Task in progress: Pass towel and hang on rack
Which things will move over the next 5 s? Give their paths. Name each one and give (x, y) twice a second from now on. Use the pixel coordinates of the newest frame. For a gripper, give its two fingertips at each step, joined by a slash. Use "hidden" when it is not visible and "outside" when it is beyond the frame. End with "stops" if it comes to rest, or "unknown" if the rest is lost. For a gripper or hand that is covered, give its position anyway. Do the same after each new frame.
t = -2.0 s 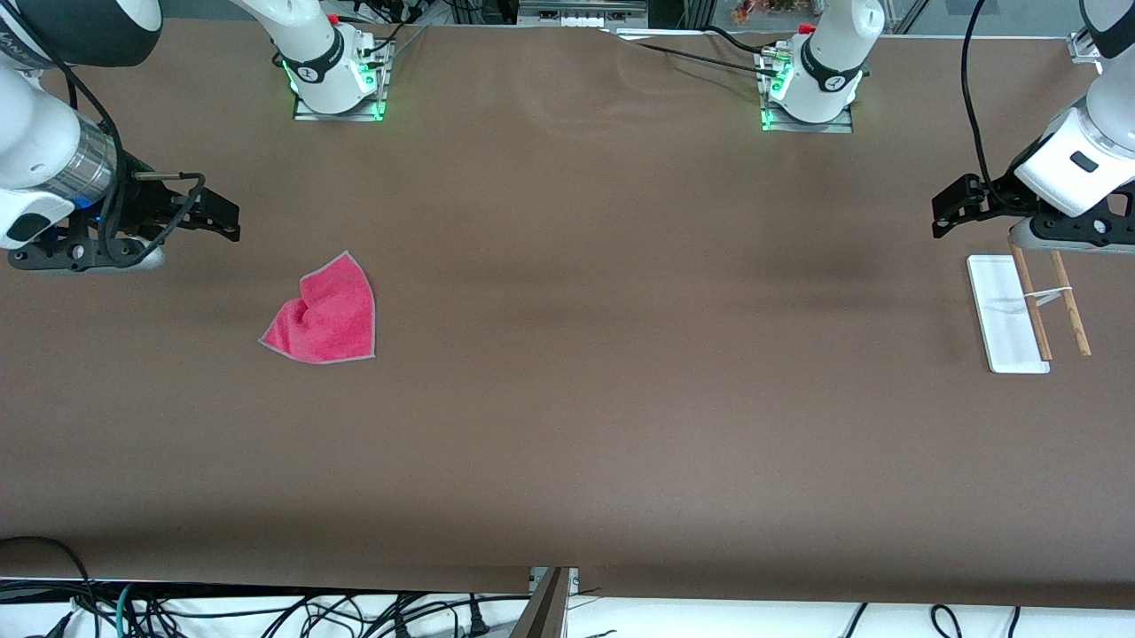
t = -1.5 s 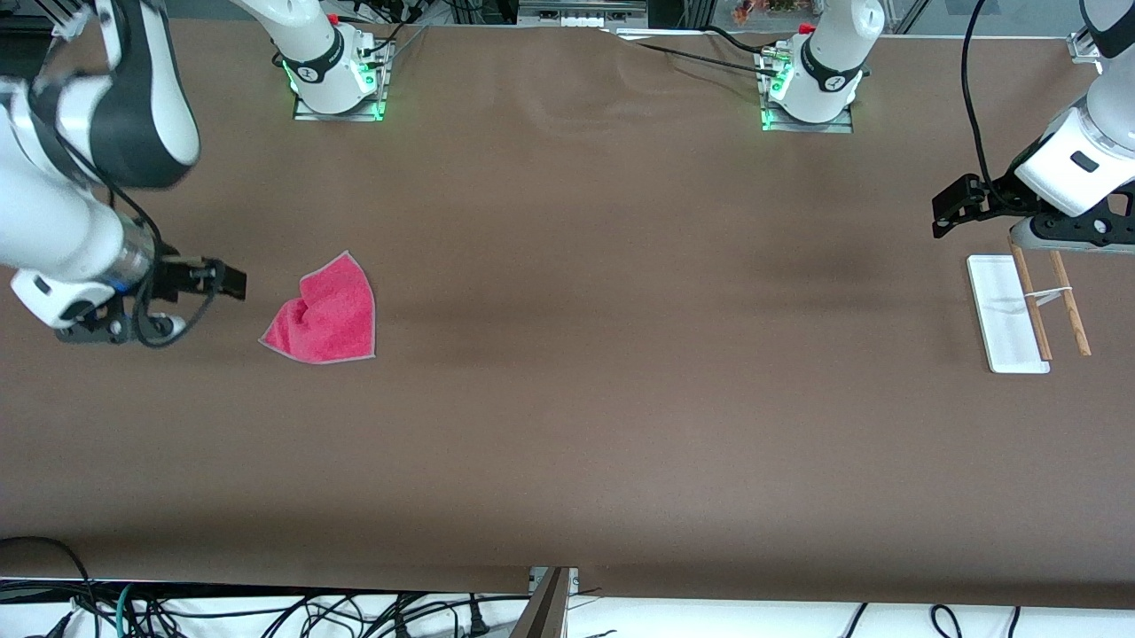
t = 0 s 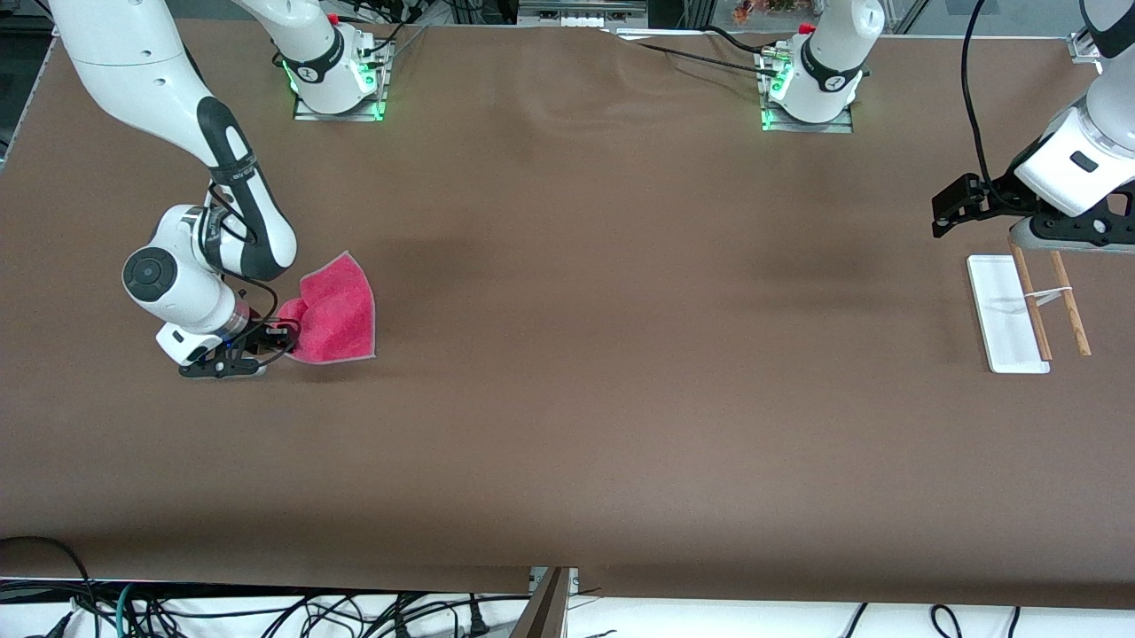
pink towel: (326, 315) (325, 317) (324, 316) (316, 320) (329, 321) (474, 283) (546, 275) (608, 271) (655, 267) stops
robot's left gripper: (937, 231)/(1007, 235) (937, 231)/(1007, 235) (937, 231)/(1007, 235) (936, 231)/(1006, 235) (917, 227)/(985, 233) (865, 213)/(926, 229) (866, 219)/(910, 254) (800, 223)/(813, 275) (735, 250)/(732, 308) (661, 256)/(664, 308) (651, 275)/(651, 285)
robot's right gripper: (254, 349)/(288, 348) (271, 350)/(272, 350) (272, 348)/(273, 348) (265, 335)/(266, 335) (309, 304)/(310, 304) (446, 266)/(447, 266) (562, 236)/(563, 237) (635, 228)/(635, 229) (658, 228)/(658, 229) stops

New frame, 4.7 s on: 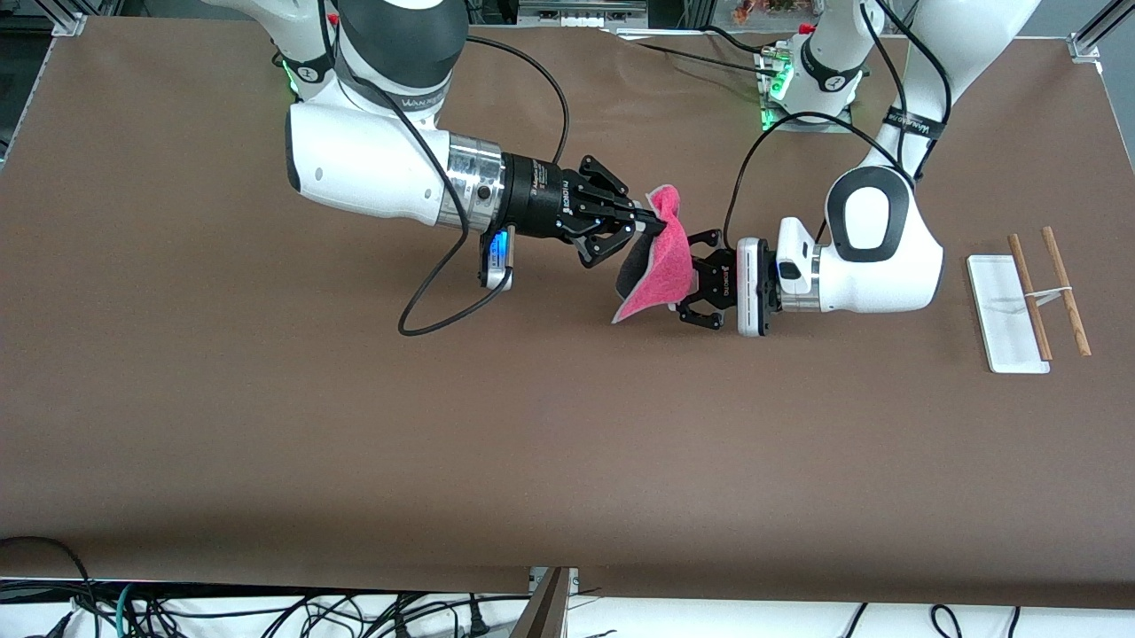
pink towel: (656, 262) (652, 273) (685, 301) (772, 326) (878, 326) (1004, 290) (1044, 282) (1039, 285) stops
robot's left gripper: (652, 261)/(654, 298) (652, 281)/(652, 282) (675, 290)/(675, 291) (783, 295)/(783, 297) (940, 282)/(940, 283) (1072, 242)/(1072, 243) (1116, 249)/(1116, 250) (1105, 270)/(1107, 275) (1131, 262)/outside outside (1114, 248)/outside
robot's right gripper: (663, 225)/(663, 226) (663, 225)/(663, 226) (645, 216)/(649, 260) (537, 246)/(546, 311) (432, 249)/(458, 297) (326, 233)/(370, 263) (207, 240)/(264, 253) (192, 256)/(254, 263) (165, 259)/(228, 263) (153, 239)/(218, 242) (146, 242)/(212, 243)

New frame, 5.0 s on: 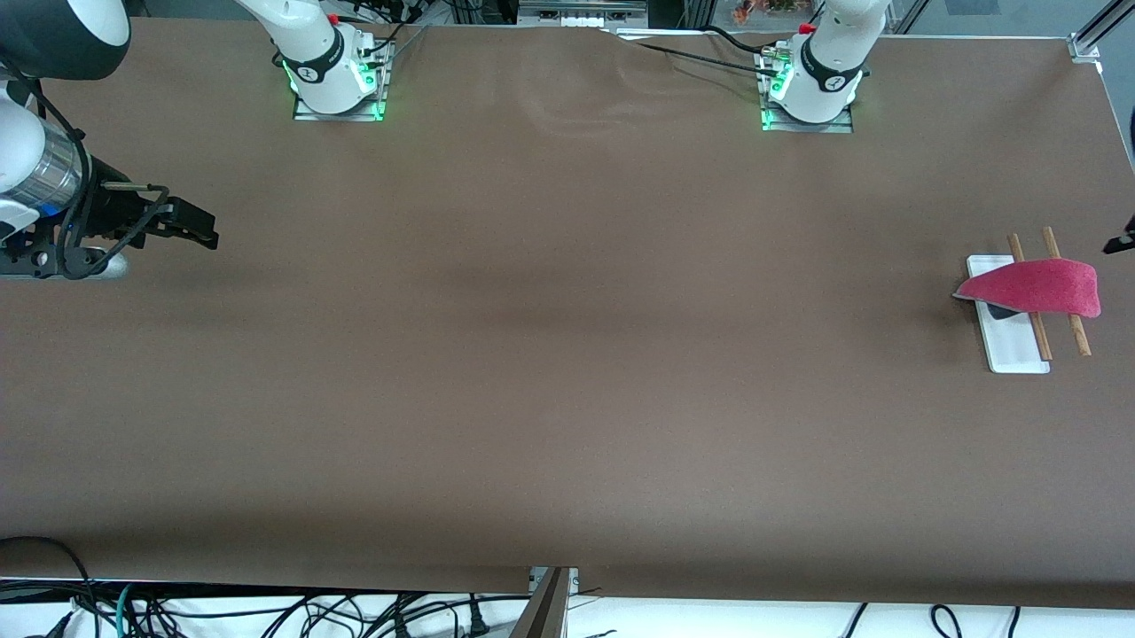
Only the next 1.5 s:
robot's left gripper: (1105, 250)/outside (989, 256)/(1051, 287) (951, 249)/(1022, 256) (950, 236)/(1020, 242)

